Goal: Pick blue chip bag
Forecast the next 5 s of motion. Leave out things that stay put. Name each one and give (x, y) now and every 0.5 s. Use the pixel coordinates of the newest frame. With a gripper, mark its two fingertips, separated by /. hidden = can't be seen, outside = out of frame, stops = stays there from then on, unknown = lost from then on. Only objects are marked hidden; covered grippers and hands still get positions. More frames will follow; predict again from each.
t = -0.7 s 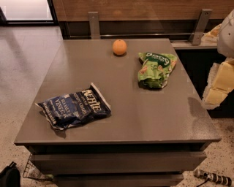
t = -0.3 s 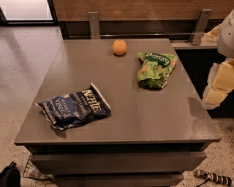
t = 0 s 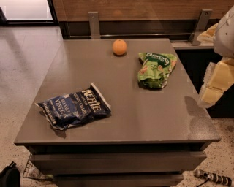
blue chip bag: (75, 108) (75, 108) (75, 108) (75, 108) (75, 108) (73, 107) (71, 107) (70, 105) (68, 104) (67, 104) (68, 96)
robot gripper: (202, 106)/(197, 39) (159, 109)/(149, 51) (125, 117)/(113, 61) (105, 122)/(91, 67) (100, 121)/(87, 69) (90, 122)/(76, 78) (79, 123)/(66, 88) (76, 122)/(65, 93) (74, 119)/(66, 96) (72, 115)/(67, 99) (73, 107)/(69, 91)

